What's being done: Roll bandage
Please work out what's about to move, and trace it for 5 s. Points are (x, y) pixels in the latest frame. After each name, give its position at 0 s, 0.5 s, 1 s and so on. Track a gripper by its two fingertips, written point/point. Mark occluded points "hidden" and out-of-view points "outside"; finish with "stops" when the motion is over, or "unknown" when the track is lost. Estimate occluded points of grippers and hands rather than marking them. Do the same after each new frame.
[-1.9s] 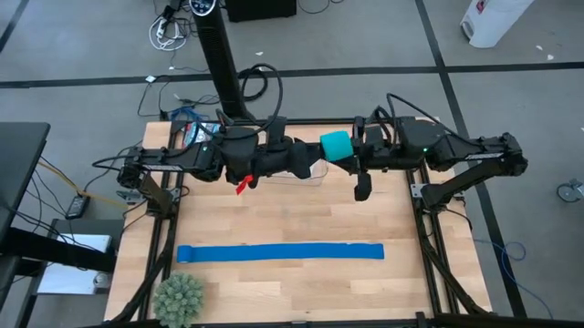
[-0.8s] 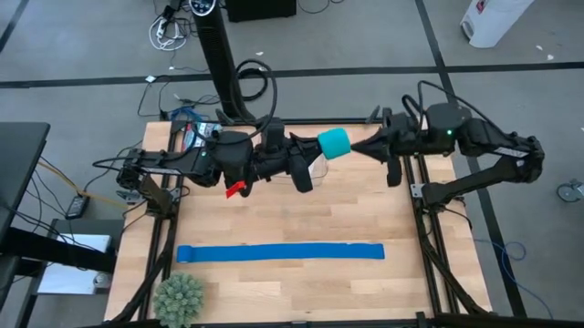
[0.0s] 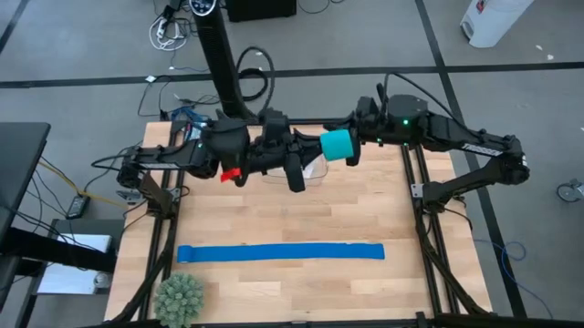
teal bandage roll: (337, 145) (334, 138) (329, 152) (329, 130) (331, 130) (330, 128) (331, 137) (332, 146) (330, 158) (284, 190) (275, 203)
robot's left gripper: (332, 139)/(333, 140) (330, 134)/(330, 135) (323, 149)/(324, 150) (325, 130)/(325, 131) (326, 129)/(327, 129) (327, 130)/(327, 131) (327, 134)/(327, 135) (328, 142)/(328, 143) (327, 153)/(327, 154) (280, 183)/(281, 184) (268, 200)/(269, 201)
robot's right gripper: (324, 126)/(324, 125) (336, 143)/(336, 143) (345, 159)/(344, 157) (335, 161)/(333, 158) (324, 150)/(324, 148) (323, 136)/(323, 136) (322, 121)/(322, 121) (346, 119)/(346, 116) (353, 143)/(350, 134) (341, 168)/(338, 157) (333, 171)/(331, 161)

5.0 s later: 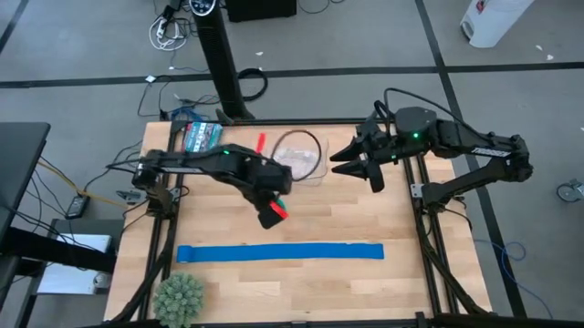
teal bandage roll: (275, 203) (269, 220) (264, 220) (263, 220) hidden (263, 220) stops
robot's left gripper: (268, 200)/(269, 201) (264, 217)/(265, 218) (254, 217)/(255, 219) (260, 212)/(263, 218) (258, 204)/(262, 214) (287, 178)/(293, 185) (293, 169)/(299, 175) (295, 165)/(300, 172) (299, 167)/(304, 174) (311, 166)/(317, 171) (307, 164)/(312, 171)
robot's right gripper: (333, 171)/(331, 161) (349, 174)/(347, 165) (348, 174)/(347, 165) (348, 173)/(346, 164) (348, 172)/(346, 163) (348, 172)/(346, 163) (347, 171)/(346, 162) (347, 170)/(346, 161) (342, 172)/(341, 163) stops

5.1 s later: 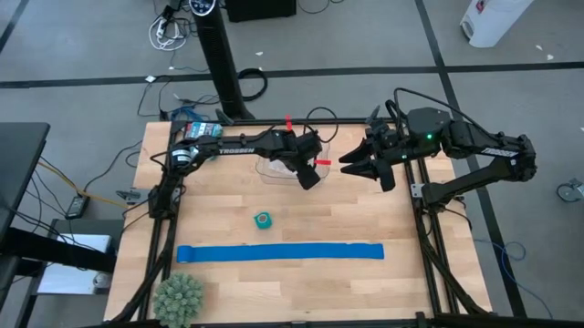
clear plastic bag: (292, 163) (292, 163) (292, 163) (293, 165) (294, 166) (294, 166) (294, 166) (294, 161) (295, 152) (296, 143) (310, 137)
robot's left gripper: (303, 166)/(308, 173) (297, 171)/(301, 178) (297, 176)/(297, 176) (282, 160)/(283, 161) (276, 153)/(285, 162) (274, 154)/(284, 164) (271, 162)/(278, 170) (276, 167)/(277, 169) (287, 162)/(287, 162) (286, 144)/(286, 144) (294, 139)/(294, 139)
robot's right gripper: (342, 171)/(340, 162) (342, 171)/(340, 163) (342, 171)/(340, 163) (342, 171)/(340, 163) (342, 171)/(340, 163) (342, 171)/(340, 163) (342, 171)/(340, 163) (342, 171)/(340, 163) (342, 171)/(340, 163) (347, 159)/(350, 153) (357, 157)/(360, 152)

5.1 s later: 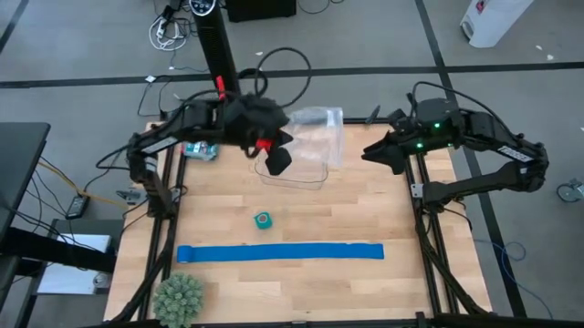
clear plastic bag: (313, 136) (316, 138) (319, 138) (319, 139) (319, 140) (317, 142) (315, 143) (316, 142) (318, 139) (343, 156) (339, 174)
robot's left gripper: (292, 139)/(292, 139) (292, 144)/(292, 144) (294, 151)/(294, 151) (293, 153)/(293, 153) (293, 154)/(293, 154) (290, 155)/(290, 155) (290, 155)/(290, 155) (291, 155)/(291, 155) (292, 155)/(293, 157) (290, 143)/(296, 151) (304, 161)/(309, 169)
robot's right gripper: (361, 158)/(363, 152) (357, 153)/(357, 147) (351, 157)/(349, 152) (350, 155)/(348, 151) (351, 152)/(349, 149) (351, 152)/(349, 150) (351, 152)/(350, 149) (338, 151)/(337, 148) (332, 152)/(332, 151) (356, 168)/(356, 168) (350, 197)/(350, 197)

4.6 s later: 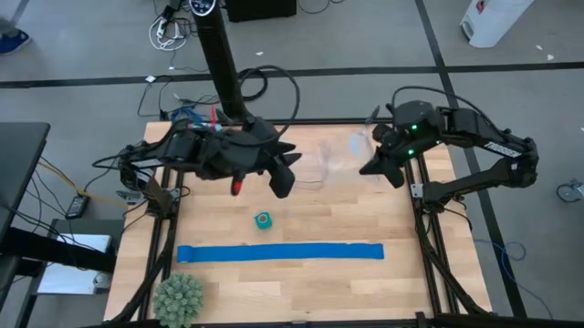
clear plastic bag: (349, 159) (337, 178) (325, 197) (324, 200) (323, 201) (317, 187) (326, 193) (329, 194) (332, 195) (336, 198) (337, 198)
robot's left gripper: (294, 146)/(299, 154) (305, 166)/(310, 173) (310, 171)/(317, 182) (321, 177)/(326, 189) (317, 180)/(317, 181) (314, 187)/(314, 187) (320, 188)/(321, 188) (322, 188)/(322, 188) (322, 184)/(324, 186) (301, 175)/(305, 184) (274, 153)/(275, 162)
robot's right gripper: (360, 173)/(360, 173) (347, 198)/(347, 198) (345, 205)/(345, 205) (343, 207)/(343, 207) (350, 204)/(349, 200) (351, 187)/(351, 183) (343, 184)/(343, 179) (339, 191)/(339, 190) (348, 190)/(348, 190) (359, 193)/(359, 193) (357, 193)/(357, 193)

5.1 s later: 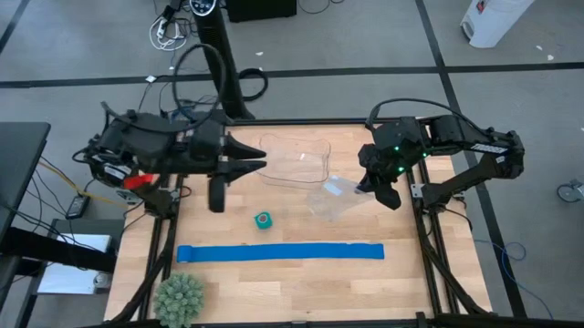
clear plastic bag: (337, 198) (335, 195) (323, 201) (308, 207) (291, 212) (283, 214) (282, 214) (282, 214) (282, 212) (282, 209) (269, 206)
robot's left gripper: (268, 154)/(269, 162) (253, 162)/(253, 167) (230, 166)/(229, 168) (235, 172)/(234, 174) (245, 180)/(245, 182) (250, 189)/(250, 191) (257, 198)/(258, 208) (267, 195)/(269, 206) (270, 193)/(270, 193) (269, 194)/(269, 194) (255, 190)/(255, 190)
robot's right gripper: (357, 193)/(357, 193) (355, 191)/(355, 191) (349, 192)/(349, 192) (327, 202)/(327, 202) (308, 211)/(308, 211) (300, 209)/(300, 209) (298, 206)/(298, 206) (298, 207)/(298, 207) (298, 210)/(298, 209) (315, 196)/(315, 192) (304, 204)/(304, 199)

